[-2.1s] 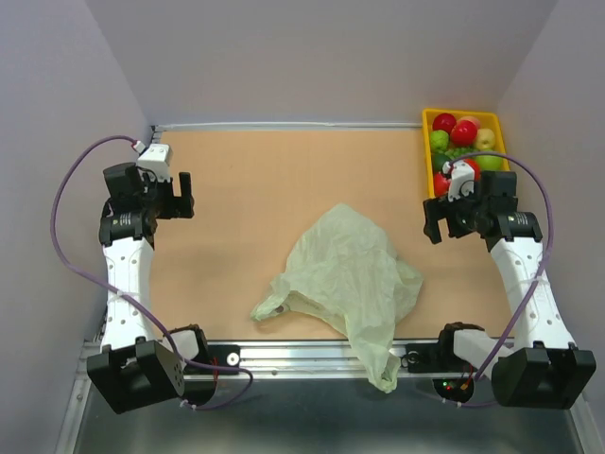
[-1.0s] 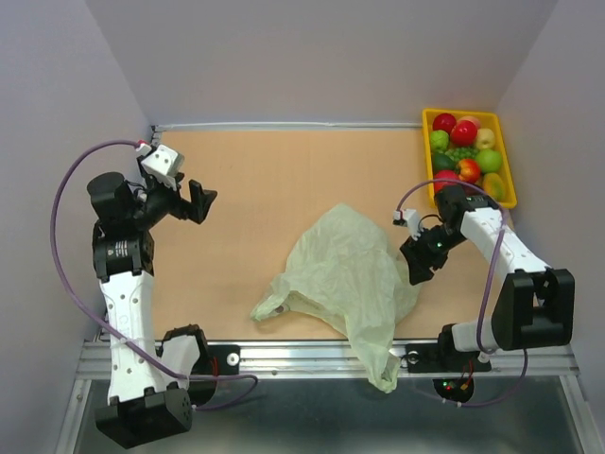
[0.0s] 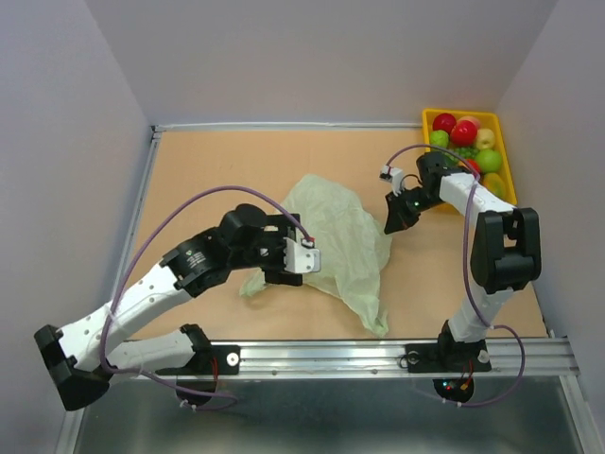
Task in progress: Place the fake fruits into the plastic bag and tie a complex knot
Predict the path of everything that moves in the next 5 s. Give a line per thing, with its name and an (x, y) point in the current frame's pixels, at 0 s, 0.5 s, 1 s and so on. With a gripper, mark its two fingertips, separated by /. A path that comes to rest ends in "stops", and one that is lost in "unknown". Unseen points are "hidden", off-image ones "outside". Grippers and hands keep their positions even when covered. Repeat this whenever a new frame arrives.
pale green plastic bag: (330, 245) (328, 244) (326, 243) (325, 238) (318, 222) (312, 205) (326, 199) (324, 196) (317, 191) stops
robot's left gripper: (297, 226)/(298, 263) (319, 244)/(308, 274) (322, 248)/(309, 275) (326, 242)/(326, 242) (312, 223)/(312, 223) (314, 167)/(314, 167) (326, 167)/(326, 167) (326, 159)/(326, 159) (319, 155)/(319, 155) (319, 157)/(319, 157) (318, 160)/(318, 160)
robot's right gripper: (385, 232)/(385, 232) (382, 233)/(382, 233) (380, 233)/(381, 233) (373, 233)/(383, 222) (410, 162)/(433, 154) (440, 155)/(466, 151) (463, 168)/(487, 171) (446, 175)/(466, 178) (439, 178)/(463, 182) (436, 183)/(459, 187) (441, 169)/(463, 172)

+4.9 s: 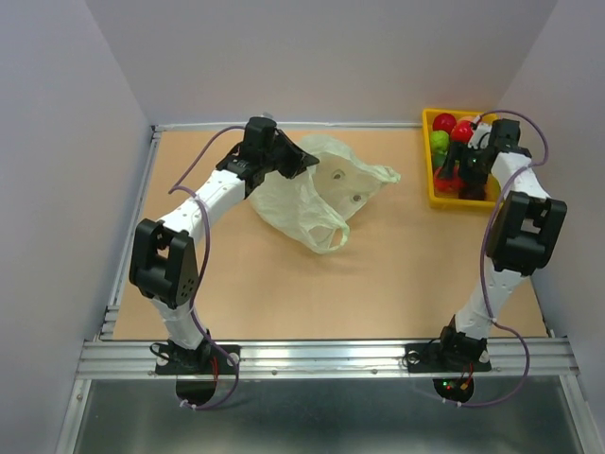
pale green plastic bag: (317, 190) (319, 191) (322, 195) (342, 200) (338, 205) (333, 202) stops
bright red apple: (447, 180) (436, 171) (388, 185) (358, 172) hidden hidden hidden hidden hidden hidden hidden
dark green avocado: (442, 163) hidden hidden hidden hidden hidden hidden hidden (442, 163) (451, 142) (399, 210)
robot's left gripper: (318, 161)/(318, 161) (320, 158)/(320, 158) (327, 156)/(327, 156) (342, 167)/(342, 167) (334, 170)/(334, 170) (329, 170)/(329, 170) stops
robot's right gripper: (438, 177)/(460, 180) (430, 171)/(449, 172) (374, 201)/(388, 192) (348, 178)/(366, 169) (338, 190)/(361, 179) (399, 170)/(421, 165) (427, 163)/(450, 162) (436, 167)/(457, 158) (436, 176)/(450, 170) (450, 155)/(467, 149) (398, 178)/(406, 173)

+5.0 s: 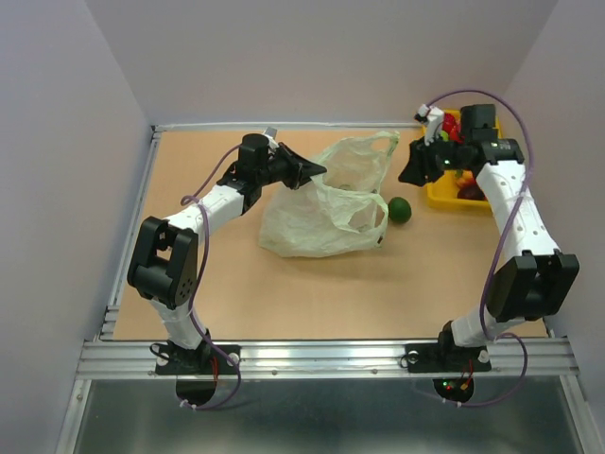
pale green plastic bag: (330, 200) (328, 199) (314, 190) (309, 186) (305, 182) (300, 178) (298, 177) (302, 181) (303, 185) (302, 195) (301, 194)
dark green avocado: (399, 210) hidden hidden hidden hidden (353, 201) (353, 199) (363, 154) (347, 138) hidden hidden
robot's left gripper: (325, 170)/(325, 170) (324, 169)/(324, 169) (298, 155)/(298, 155) (290, 151)/(290, 151) (281, 148)/(281, 148) (272, 145)/(272, 145) (272, 146)/(272, 146) (282, 155)/(282, 155) (286, 159)/(286, 159) stops
robot's right gripper: (398, 178)/(406, 173) (384, 209)/(406, 199) (386, 196)/(408, 192) (358, 198)/(381, 194) (347, 204)/(368, 198) (345, 194)/(366, 184) (341, 203)/(358, 195) (355, 166)/(374, 158) (321, 158)/(336, 152) (323, 159)/(343, 152) (437, 166)/(465, 166)

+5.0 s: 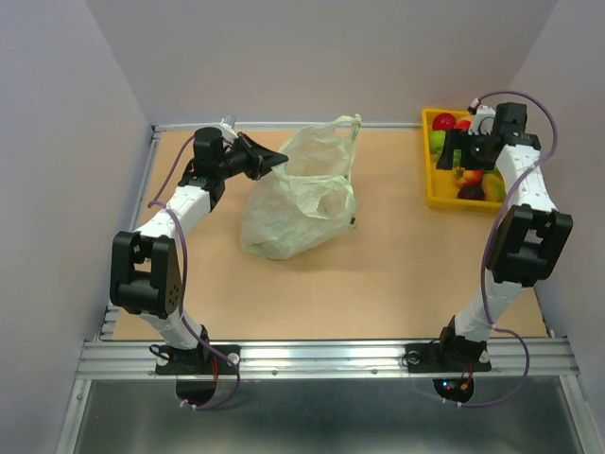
dark purple fruit: (471, 193) (468, 191) (435, 168) (401, 144) hidden hidden hidden hidden hidden hidden hidden
yellow-green mango: (493, 187) (493, 187) hidden hidden hidden hidden (491, 187) (491, 187) (490, 187) (485, 188) (472, 178)
red-orange pomegranate: (468, 173) hidden hidden (468, 174) (468, 174) (468, 174) (468, 174) (468, 175) (467, 174) (463, 172) (453, 170)
robot's right gripper: (438, 166)/(465, 167) (453, 192)/(479, 191) (453, 197)/(474, 196) (420, 136)/(438, 137) (305, 183)/(318, 177) (333, 181)/(354, 174) (458, 164)/(487, 165) (474, 187)/(503, 182) (482, 191)/(513, 186) (472, 200)/(497, 197) (475, 191)/(498, 191)

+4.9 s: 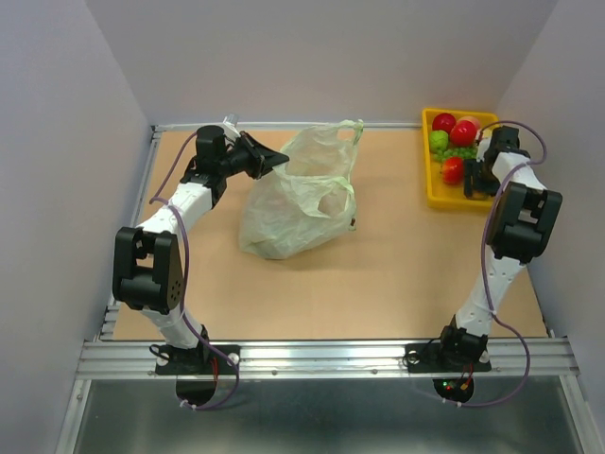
yellow-green mango: (483, 187) (428, 143) (364, 162) (314, 214) hidden hidden hidden hidden hidden hidden hidden
red-orange pomegranate: (453, 170) (453, 170) (453, 170) (453, 170) (453, 170) (453, 172) (454, 173) (403, 155) (324, 175) (288, 212) hidden
robot's right gripper: (472, 197)/(495, 196) (458, 145)/(479, 145) (325, 173)/(338, 165) (313, 200)/(332, 186) (438, 145)/(465, 146) (440, 167)/(466, 173) (442, 173)/(461, 178) (420, 125)/(437, 129) (307, 184)/(320, 179) (316, 187)/(336, 177) (446, 141)/(476, 141)

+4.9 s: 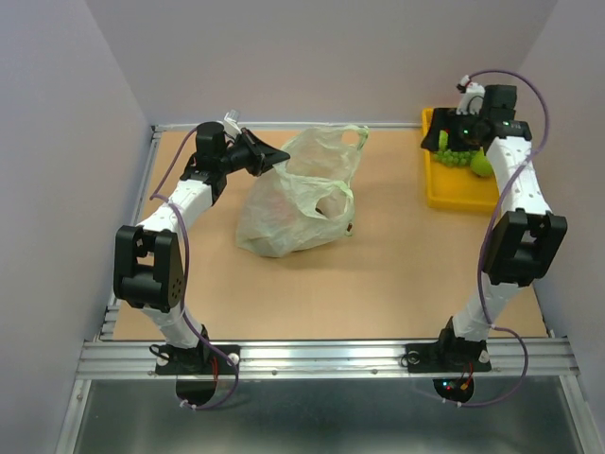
large bright green round fruit: (485, 164) (485, 164) (485, 163) (487, 158) (477, 138) (407, 127) (340, 148) (316, 180) (319, 206) hidden hidden
robot's right gripper: (420, 145)/(448, 144) (469, 154)/(500, 155) (469, 166)/(497, 167) (476, 170)/(499, 172) (479, 148)/(502, 150) (392, 138)/(407, 135) (340, 163)/(352, 154) (311, 198)/(322, 185) (311, 193)/(330, 172) (371, 142)/(394, 131) (360, 163)/(377, 151)

